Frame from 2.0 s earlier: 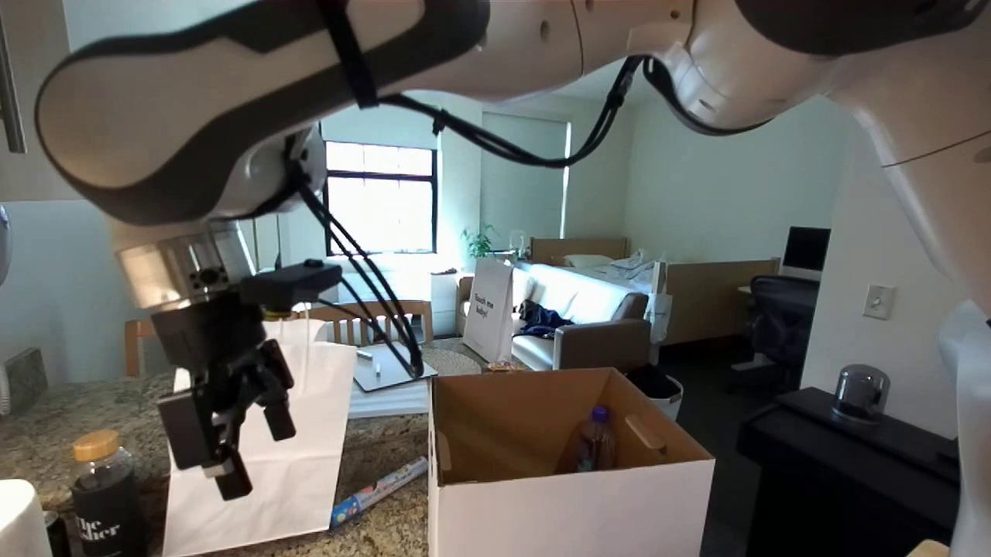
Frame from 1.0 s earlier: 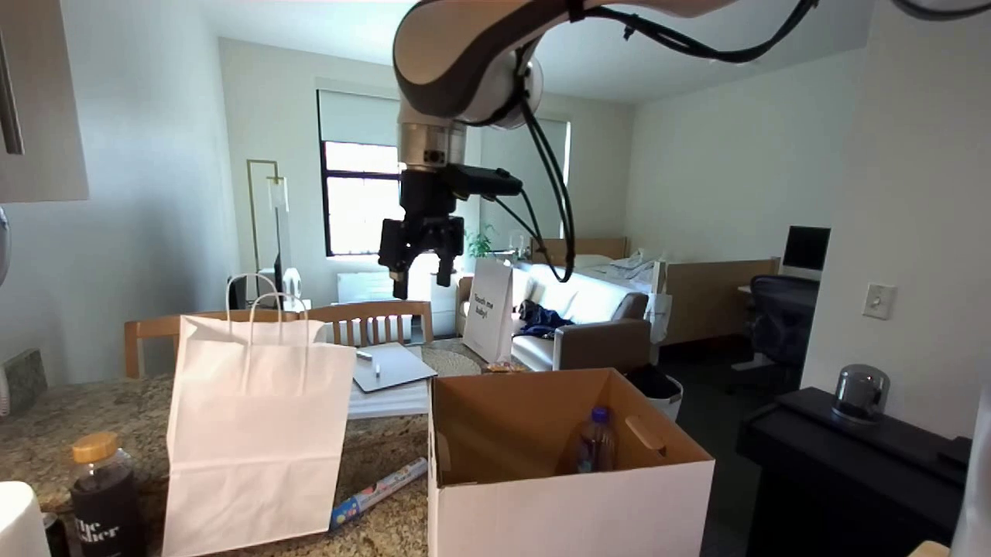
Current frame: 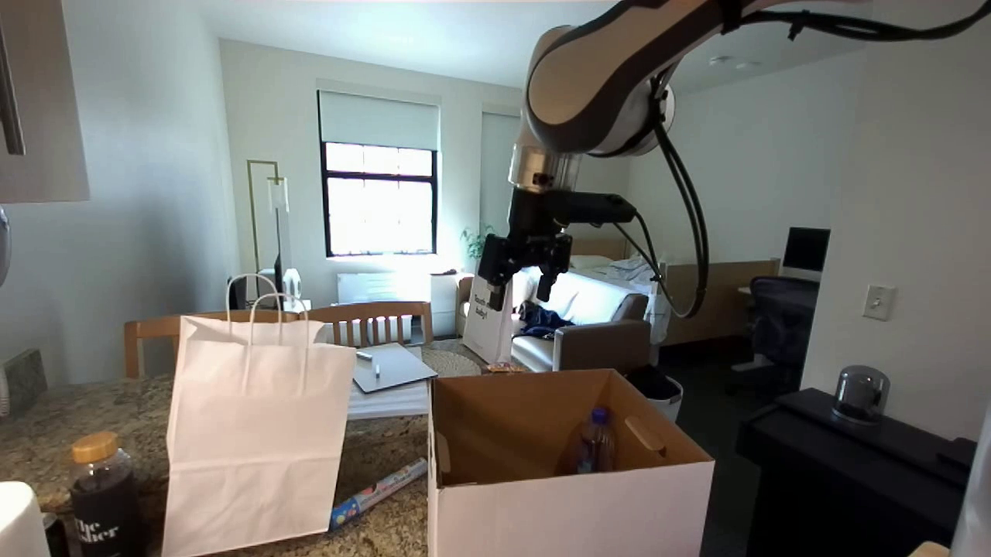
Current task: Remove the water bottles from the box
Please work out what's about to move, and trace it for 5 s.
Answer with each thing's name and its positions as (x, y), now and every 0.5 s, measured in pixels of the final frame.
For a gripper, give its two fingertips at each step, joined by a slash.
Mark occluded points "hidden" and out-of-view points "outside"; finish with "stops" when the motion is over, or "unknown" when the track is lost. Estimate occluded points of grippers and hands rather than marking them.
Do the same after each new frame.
gripper: (541, 301)/(497, 309) (547, 300)/(503, 308) (592, 285)/(548, 285) (597, 311)/(551, 307) (608, 340)/(563, 337) (622, 357)/(576, 364) (609, 360)/(567, 376) (610, 372)/(573, 396) (622, 373)/(586, 399) (617, 402)/(582, 430) (616, 405)/(582, 432)

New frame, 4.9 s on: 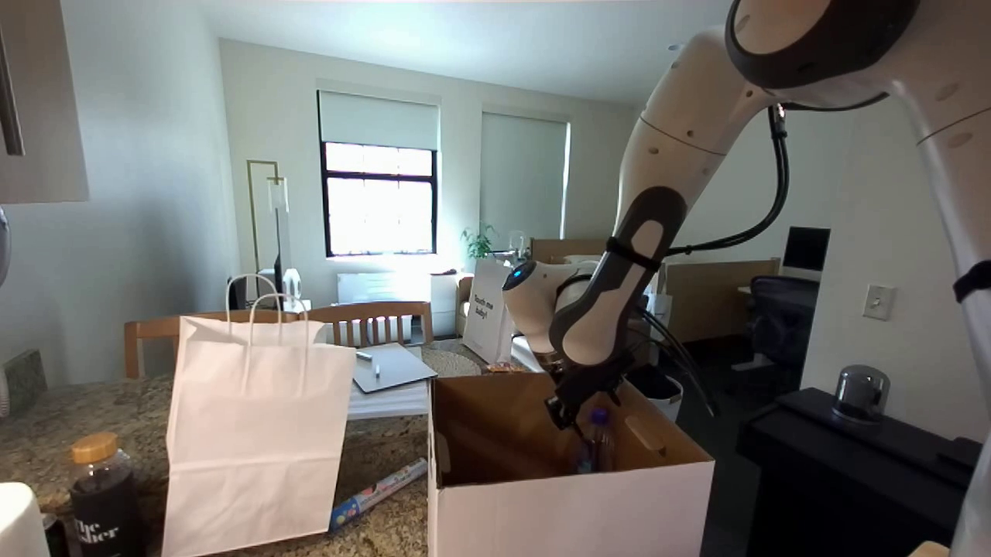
gripper: (615, 404)/(581, 432) (624, 407)/(591, 436) (613, 407)/(580, 434) (609, 417)/(585, 435) (593, 418)/(580, 427) (591, 419)/(579, 428) (589, 409)/(588, 410) (604, 402)/(594, 407) (593, 408)/(564, 419) (605, 409)/(569, 424) (592, 419)/(572, 428)

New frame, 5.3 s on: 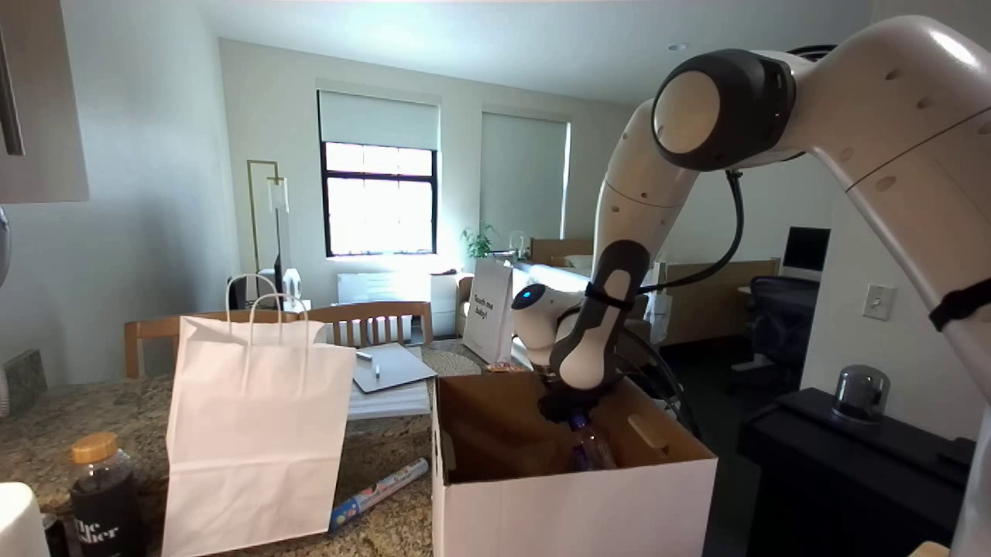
clear water bottle with blue cap: (593, 453) (593, 443) (572, 380) (549, 313) (510, 270) (464, 280) (434, 317) (390, 382) (290, 431) (238, 474) (240, 512)
gripper: (587, 421)/(574, 427) (587, 411)/(573, 416) (585, 350)/(570, 351) (580, 261)/(564, 260) (519, 224)/(502, 224) (451, 233)/(431, 236) (453, 235)/(433, 237) (383, 321)/(361, 328) (259, 365)/(231, 380) (182, 416)/(148, 438) (159, 445)/(122, 469)

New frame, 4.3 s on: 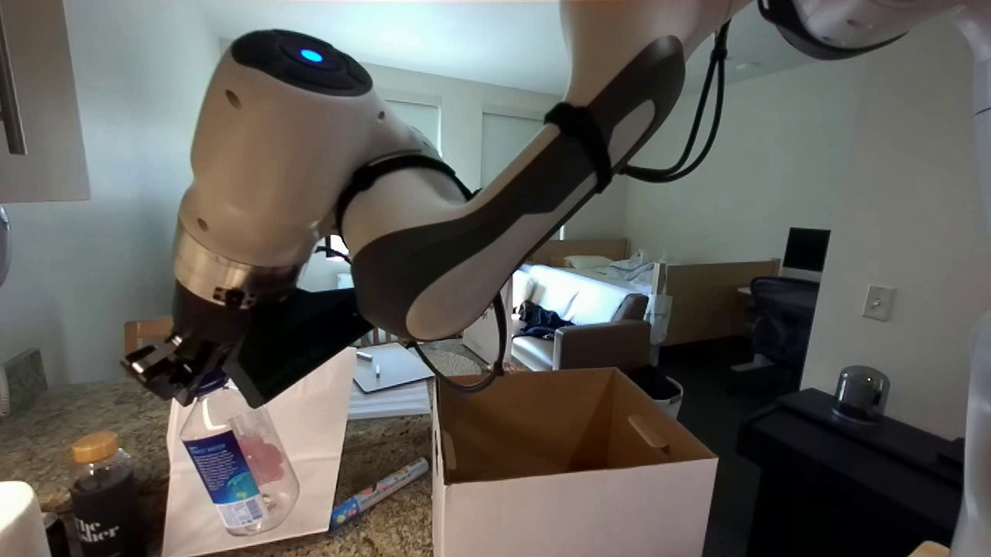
clear water bottle with blue cap: (237, 456) (239, 494) (242, 532) (243, 555) hidden hidden hidden hidden hidden hidden hidden
gripper: (216, 376)/(185, 393) (153, 440)/(115, 465) (202, 464)/(170, 486) (218, 520)/(184, 551) (229, 485)/(171, 534) (242, 460)/(155, 527) (269, 449)/(193, 513) (395, 364)/(352, 404) (531, 325)/(493, 344) (588, 358)/(540, 361) (605, 358)/(553, 364)

